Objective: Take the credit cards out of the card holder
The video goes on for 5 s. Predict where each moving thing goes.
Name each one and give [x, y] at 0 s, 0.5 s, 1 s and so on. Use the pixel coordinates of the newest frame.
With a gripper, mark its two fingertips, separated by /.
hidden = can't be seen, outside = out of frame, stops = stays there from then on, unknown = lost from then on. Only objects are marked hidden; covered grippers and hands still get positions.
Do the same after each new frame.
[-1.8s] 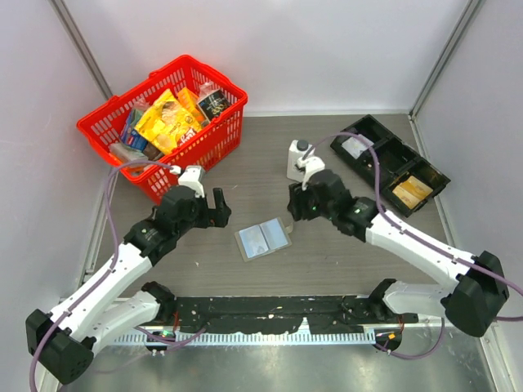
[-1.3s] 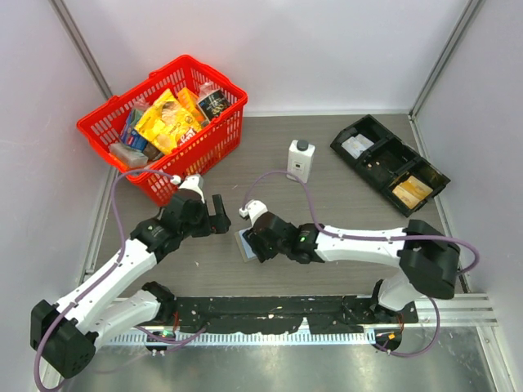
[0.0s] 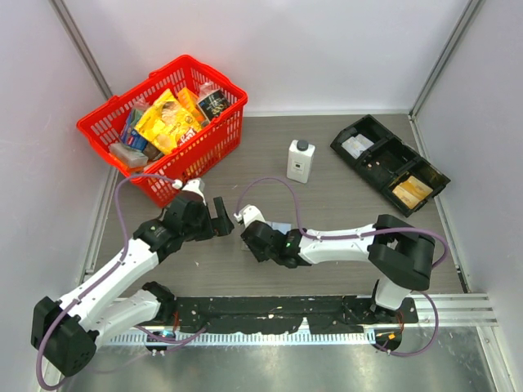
grey card holder with blue sleeves: [266, 237] [266, 236] [273, 234] [281, 234] stops
robot's left gripper: [206, 230]/[232, 225] [206, 230]/[232, 224] [208, 230]/[233, 224] [219, 232]/[242, 227] [255, 223]/[275, 221] [265, 231]/[284, 229] [269, 234]/[287, 233] [267, 230]/[286, 230] [266, 230]/[286, 230] [272, 230]/[291, 230] [287, 232]/[305, 233]
robot's right gripper: [255, 248]/[263, 242] [248, 245]/[261, 236] [256, 241]/[258, 239] [274, 233]/[277, 232] [294, 232]/[297, 232] [292, 233]/[294, 233] [295, 234]/[297, 234] [302, 231]/[305, 231] [304, 234]/[306, 234] [304, 234]/[306, 234] [309, 233]/[311, 233]

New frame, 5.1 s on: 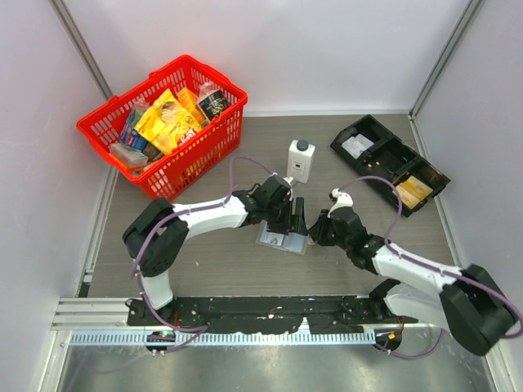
white VIP card: [275, 233] [276, 233] [276, 232] [276, 232] [278, 232] [281, 234] [281, 236] [282, 236] [288, 235] [301, 234] [307, 222]
robot's left gripper: [289, 233]/[307, 233] [295, 232]/[311, 231] [270, 211]/[282, 207] [267, 228]/[271, 227] [266, 229]/[267, 229] [266, 229]/[266, 229] [269, 233]/[275, 232] [274, 235]/[274, 235] [273, 233]/[273, 233] [273, 233]/[273, 233] [257, 217]/[278, 216]
robot's right gripper: [310, 231]/[312, 231] [317, 219]/[319, 220] [289, 221]/[294, 221] [283, 229]/[288, 232] [281, 231]/[282, 232] [286, 233]/[286, 233] [287, 235]/[287, 235] [287, 236]/[287, 236] [293, 232]/[293, 232] [308, 234]/[308, 234] [312, 217]/[312, 217]

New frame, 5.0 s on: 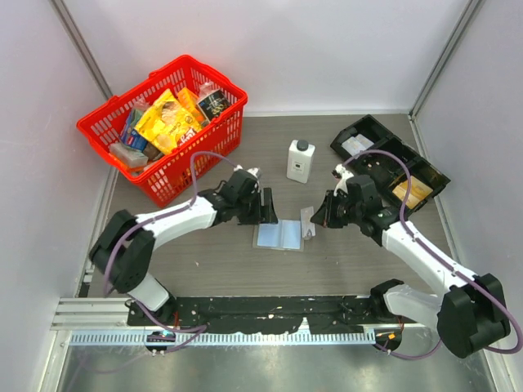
white VIP card: [307, 223] [300, 215] [298, 218] [296, 215] [290, 202] [283, 189] [285, 180] [322, 158] [356, 145] stops
robot's left gripper: [259, 222]/[277, 221] [267, 195]/[283, 211] [290, 202]/[291, 215] [289, 216]/[289, 216] [271, 201]/[271, 201] [270, 185]/[270, 185] [271, 182]/[272, 184] [220, 164]/[245, 167] [177, 186]/[208, 185] [173, 184]/[204, 184] [177, 184]/[208, 185]
robot's right gripper: [313, 220]/[313, 220] [306, 206]/[306, 206] [302, 215]/[302, 215] [301, 217]/[301, 217] [295, 213]/[300, 203] [292, 198]/[295, 191] [292, 187]/[292, 187] [323, 159]/[323, 159] [359, 146]/[359, 146] [356, 137]/[356, 137] [353, 140]/[360, 145]

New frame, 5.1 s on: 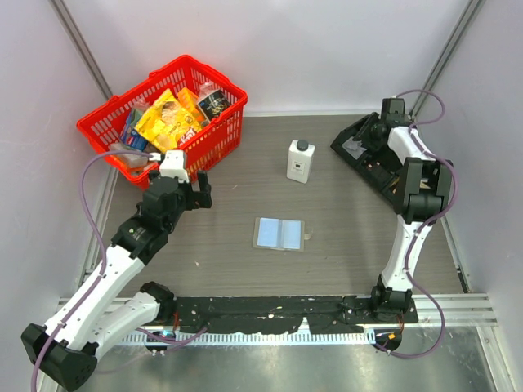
robot's left gripper: [179, 184]/[209, 185] [200, 187]/[229, 192] [236, 210]/[262, 217] [243, 222]/[268, 226] [244, 233]/[265, 237] [252, 238]/[261, 239] [253, 241]/[261, 242] [253, 243]/[261, 243] [248, 229]/[260, 229] [264, 231]/[267, 231] [263, 236]/[264, 236]
robot's right gripper: [354, 140]/[362, 145] [361, 135]/[373, 140] [299, 203]/[310, 204] [288, 226]/[298, 227] [292, 234]/[302, 234] [290, 235]/[297, 235] [273, 229]/[279, 229] [270, 230]/[276, 230] [281, 229]/[286, 229] [282, 232]/[286, 233] [279, 236]/[281, 236]

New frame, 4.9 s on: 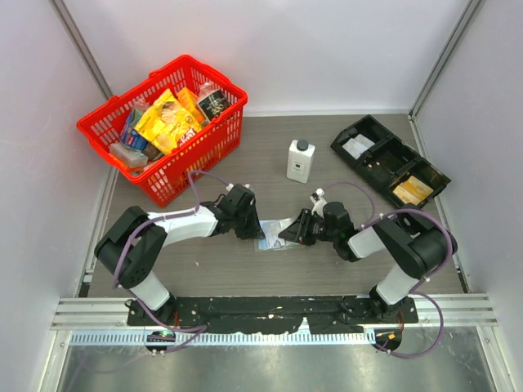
white VIP card: [276, 234] [281, 233] [299, 223] [307, 204] [302, 200] [294, 215] [280, 212] [280, 203] [286, 193] [307, 179] [329, 165]
robot's left gripper: [263, 236]/[264, 236] [263, 236]/[263, 235] [261, 235]/[261, 235] [248, 210]/[268, 208] [263, 187]/[275, 208] [282, 199]/[283, 215] [280, 213]/[280, 213] [275, 201]/[275, 201] [270, 184]/[275, 199] [200, 175]/[229, 176] [172, 190]/[203, 189]
robot's right gripper: [279, 235]/[282, 236] [287, 234]/[287, 234] [303, 221]/[303, 221] [315, 202]/[315, 202] [311, 199]/[311, 199] [301, 216]/[301, 216] [293, 217]/[296, 207] [284, 211]/[286, 201] [290, 194]/[290, 193] [338, 158]/[338, 158] [361, 139]/[361, 139]

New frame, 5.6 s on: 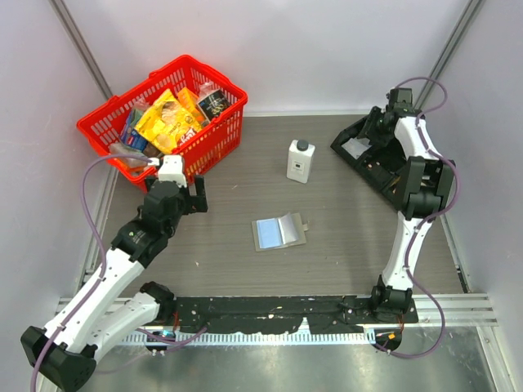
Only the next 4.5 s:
grey card holder with blue sleeves: [279, 232] [279, 232] [279, 232] [277, 231] [275, 231] [276, 229] [278, 228] [284, 227] [291, 226] [294, 226]
robot's left gripper: [172, 190]/[204, 190] [189, 195]/[218, 196] [206, 214]/[233, 212] [219, 227]/[244, 224] [225, 233]/[248, 230] [226, 235]/[249, 232] [222, 227]/[246, 223] [221, 227]/[245, 223] [218, 225]/[243, 220] [178, 202]/[205, 192]
robot's right gripper: [358, 138]/[369, 143] [323, 152]/[340, 151] [266, 230]/[282, 221] [263, 242]/[278, 232] [268, 237]/[276, 233] [276, 233]/[282, 232] [260, 237]/[276, 230] [263, 238]/[274, 233] [272, 233]/[286, 227] [336, 180]/[364, 186]

